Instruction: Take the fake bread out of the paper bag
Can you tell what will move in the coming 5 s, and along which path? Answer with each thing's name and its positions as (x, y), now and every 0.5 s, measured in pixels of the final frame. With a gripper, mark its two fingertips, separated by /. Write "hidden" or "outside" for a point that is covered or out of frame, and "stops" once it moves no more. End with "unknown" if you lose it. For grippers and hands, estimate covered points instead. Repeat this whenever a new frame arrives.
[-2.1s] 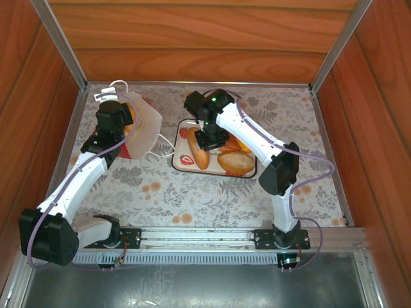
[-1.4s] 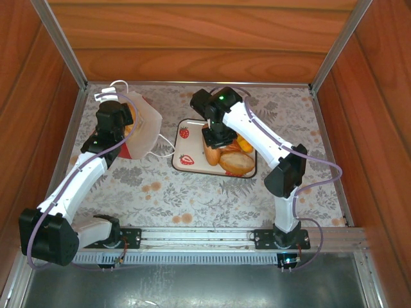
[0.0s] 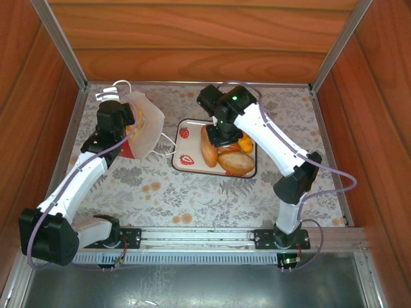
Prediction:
paper bag: (136, 126) (144, 124) (154, 125) (158, 129) (158, 129) (159, 130) (159, 130) (159, 129) (159, 129) (159, 126) (159, 125)
small striped bun: (134, 114) (148, 112) (157, 108) (161, 111) (161, 111) (161, 111) (161, 111) (161, 110) (161, 110) (166, 108) (170, 104)
orange twisted bread: (134, 126) (141, 127) (149, 126) hidden hidden (150, 130) (150, 130) (150, 130) (150, 130) (150, 126) (152, 125)
robot's left gripper: (119, 103)/(120, 103) (133, 99)/(133, 99) (146, 100)/(146, 100) (150, 105)/(150, 106) (151, 106)/(151, 106) (151, 106)/(151, 106) (151, 106)/(152, 106) (151, 106)/(152, 106) (151, 106)/(151, 106) (149, 104)/(150, 104) (148, 102)/(149, 102)
robot's right gripper: (218, 144)/(226, 143) (213, 132)/(220, 132) (179, 136)/(186, 135) (179, 142)/(188, 141) (174, 137)/(184, 136) (168, 133)/(179, 132) (167, 131)/(178, 131) (166, 130)/(177, 130) (168, 130)/(176, 130) (174, 132)/(181, 131) (182, 133)/(189, 133)

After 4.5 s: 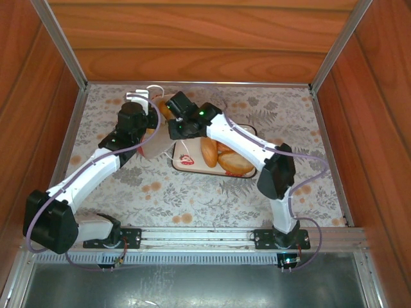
paper bag: (159, 126) (159, 125) (158, 125) (157, 124) (155, 124) (146, 125) (142, 126) (142, 126) (141, 124) (135, 126) (133, 126)
small striped bun: (166, 108) (170, 104) (178, 104) (192, 109) (202, 117) (194, 137) (191, 145) (190, 146) (187, 150) (187, 147) hidden
orange twisted bread: (150, 126) (152, 125) (152, 123) (151, 121) (149, 121) (143, 123) (141, 124) (141, 124) (139, 123) (135, 126) (134, 127)
robot's left gripper: (149, 104)/(150, 104) (148, 102)/(149, 102) (148, 102)/(149, 102) (147, 102)/(147, 102) (138, 100)/(138, 100) (130, 102)/(130, 102) (130, 102)/(131, 102) (131, 102)/(132, 102) (126, 102)/(127, 102) (119, 103)/(120, 103) (119, 104)/(120, 104)
robot's right gripper: (174, 132)/(181, 131) (182, 133)/(189, 133) (201, 131)/(208, 131) (223, 132)/(231, 132) (208, 146)/(216, 147) (199, 160)/(207, 160) (198, 162)/(208, 162) (199, 159)/(209, 159) (195, 154)/(205, 152) (189, 159)/(198, 156) (191, 161)/(200, 158)

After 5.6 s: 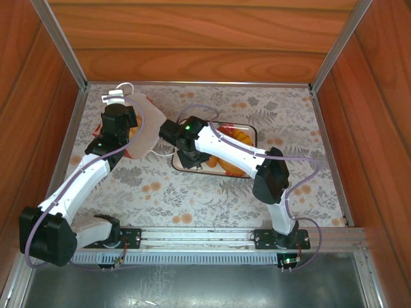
robot's right gripper: (194, 162)/(202, 159) (195, 154)/(202, 152) (196, 156)/(203, 156) (196, 154)/(203, 157) (201, 152)/(210, 154) (206, 150)/(214, 151) (205, 147)/(213, 147) (206, 157)/(212, 157) (203, 157)/(209, 157) (201, 151)/(207, 151) (200, 153)/(206, 153)

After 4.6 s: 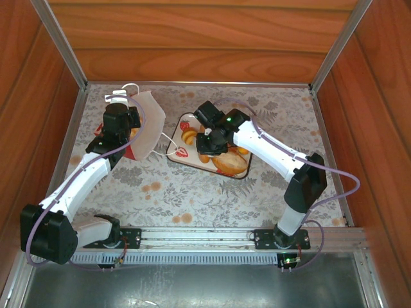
paper bag: (133, 127) (133, 127) (133, 127) (133, 127) (133, 127) (134, 127) (136, 128) (136, 128) (139, 128) (141, 130) (142, 132)
oval bread loaf: (229, 162) (229, 162) (229, 162) (229, 162) (229, 162) (229, 162) (229, 162) (230, 161) (234, 159) (236, 158) (237, 157)
robot's left gripper: (126, 105)/(126, 105) (126, 105)/(126, 105) (126, 105)/(126, 105) (126, 105)/(126, 105) (126, 105)/(126, 105) (125, 105)/(126, 105) (125, 104)/(125, 104) (126, 105)/(126, 105) (131, 105)/(131, 105) (137, 109)/(137, 109) (142, 114)/(143, 114)
robot's right gripper: (201, 151)/(207, 151) (201, 154)/(207, 154) (202, 159)/(208, 159) (198, 157)/(204, 157) (194, 155)/(200, 155) (191, 159)/(196, 159) (183, 162)/(188, 162) (185, 167)/(191, 166) (190, 171)/(195, 171) (198, 152)/(206, 151) (175, 143)/(183, 142)

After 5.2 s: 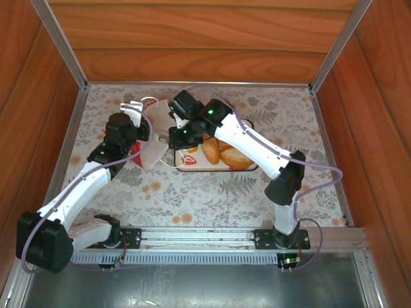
orange twisted bread: hidden hidden hidden hidden hidden hidden hidden hidden (145, 124) (148, 118) (159, 113)
robot's right gripper: (171, 146)/(179, 145) (162, 141)/(173, 140) (158, 138)/(168, 139) (153, 136)/(161, 138) (151, 135)/(161, 137) (146, 138)/(154, 140) (145, 139)/(153, 141) (147, 139)/(154, 140) (158, 140)/(164, 141) (163, 140)/(170, 141) (172, 135)/(179, 135)

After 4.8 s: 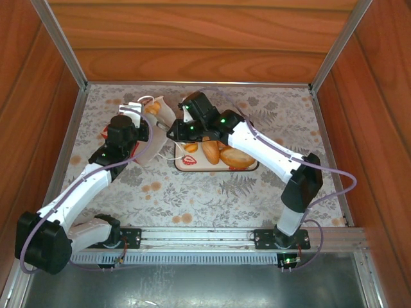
paper bag: (140, 131) (140, 130) (142, 133) (145, 133) (146, 134) stops
small striped bun: (189, 142) (189, 142) (189, 142) (189, 142) (189, 142) (190, 139) (190, 136) (191, 134) (192, 131) (194, 128) (195, 127)
orange twisted bread: (150, 114) (178, 112) (199, 129) (198, 151) (198, 159) (194, 157) (189, 155) (188, 150) (188, 145) (189, 142) (194, 144)
robot's right gripper: (169, 135)/(175, 135) (192, 140)/(199, 140) (219, 155)/(226, 155) (213, 167)/(220, 167) (211, 171)/(218, 171) (206, 164)/(213, 164) (202, 160)/(209, 161) (198, 155)/(205, 156) (199, 150)/(206, 151) (200, 148)/(207, 149) (206, 147)/(213, 147)

